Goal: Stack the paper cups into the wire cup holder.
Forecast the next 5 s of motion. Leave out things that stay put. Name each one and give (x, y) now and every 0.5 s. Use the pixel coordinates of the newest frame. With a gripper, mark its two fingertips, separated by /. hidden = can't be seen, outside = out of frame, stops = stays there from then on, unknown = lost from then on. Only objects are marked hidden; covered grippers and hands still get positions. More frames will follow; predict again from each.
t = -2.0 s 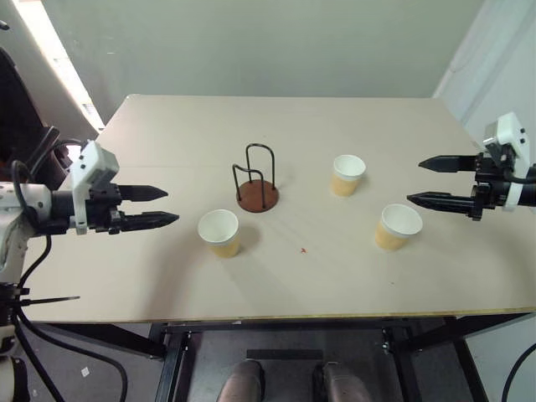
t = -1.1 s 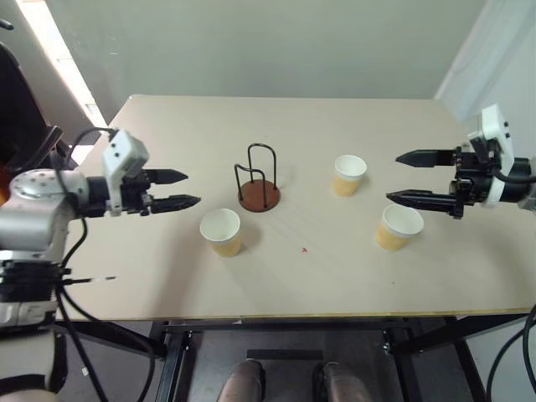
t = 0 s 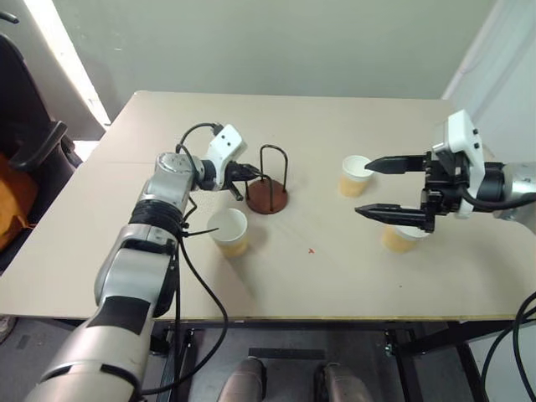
wire cup holder with wooden base: (266, 185) (317, 221) (328, 242) (328, 250) (326, 251) (323, 251) (320, 250) (317, 249) (317, 249) stops
yellow and white paper cup: (405, 229) (412, 229) (412, 229) (412, 229) (411, 229) (407, 225) (402, 216) (398, 207) (345, 204) (323, 205) (321, 220)
yellow and white paper cup: (356, 176) (361, 176) (361, 176) (361, 176) (360, 176) (356, 175) (352, 174) (348, 174) stops
left gripper: (260, 173)/(259, 176) (313, 201)/(312, 204) (327, 220)/(326, 224) (329, 222)/(324, 236) (305, 194)/(300, 226) (266, 162)/(266, 199) (253, 163)/(257, 204) (241, 164)/(247, 208) (238, 168)/(244, 212) (236, 172)/(244, 216) (231, 158)/(244, 199)
right gripper: (363, 168)/(354, 209) (385, 202)/(382, 245) (384, 225)/(381, 269) (396, 223)/(390, 266) (410, 214)/(401, 254) (420, 207)/(409, 238) (410, 207)/(402, 227) (400, 207)/(395, 217) (352, 207)/(350, 217) (329, 211)/(330, 222) (330, 190)/(336, 213)

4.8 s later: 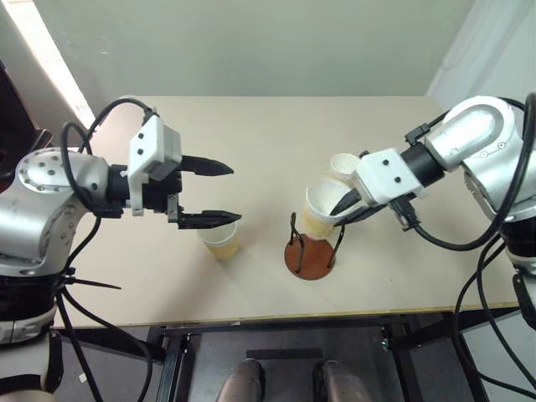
yellow and white paper cup: (326, 210) (313, 235) (314, 236) (315, 236) (313, 236) (312, 236) (312, 236) (312, 236) (312, 236) (314, 237) (317, 237)
yellow and white paper cup: (344, 173) (344, 173) (345, 173) (345, 173) (336, 158) (327, 163) (321, 193) (320, 212) (314, 227) (315, 231) (318, 231)
left gripper: (234, 172)/(242, 216) (226, 137)/(246, 173) (228, 148)/(248, 185) (225, 159)/(246, 195) (228, 159)/(245, 197) (229, 169)/(240, 211) (229, 187)/(234, 230) (229, 189)/(233, 232) (227, 184)/(228, 229) (229, 188)/(221, 226) (231, 196)/(222, 221)
right gripper: (330, 214)/(333, 225) (330, 154)/(339, 194) (332, 166)/(338, 191) (333, 179)/(335, 188) (332, 163)/(330, 171) (331, 169)/(328, 178) (328, 202)/(327, 211) (324, 215)/(326, 229) (320, 195)/(338, 233) (318, 178)/(328, 224) (337, 171)/(338, 219)

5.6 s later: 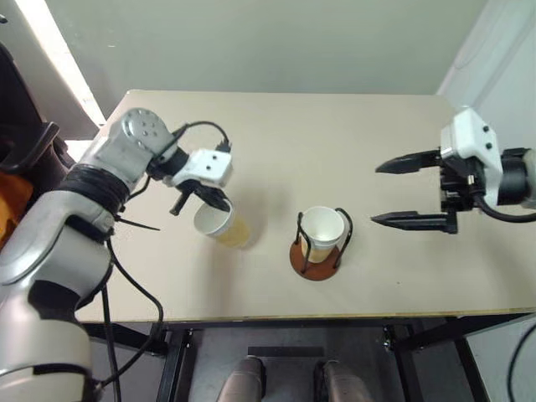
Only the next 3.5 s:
wire cup holder with wooden base: (319, 249) (325, 251) (330, 252) (331, 252) (331, 252) (323, 251) (319, 249) (311, 247)
yellow and white paper cup: (321, 237) (328, 239) (334, 240) (335, 240) (335, 240) (327, 240) (323, 238) (314, 237)
yellow and white paper cup: (322, 231) (330, 233) (336, 235) (337, 235) (337, 235) (329, 234) (325, 232) (315, 231)
yellow and white paper cup: (221, 223) (308, 182) (324, 202) (329, 216) (337, 225) (330, 228) (326, 227) (316, 226)
left gripper: (231, 206)/(229, 211) (314, 158)/(310, 165) (337, 180)/(334, 186) (342, 193)/(334, 203) (348, 200)/(332, 214) (298, 165)/(288, 186) (198, 212)/(197, 230) (131, 207)/(137, 224)
right gripper: (375, 171)/(370, 219) (419, 172)/(410, 225) (440, 174)/(427, 229) (446, 177)/(431, 233) (451, 180)/(433, 237) (433, 174)/(421, 223) (419, 172)/(413, 213) (432, 176)/(426, 213)

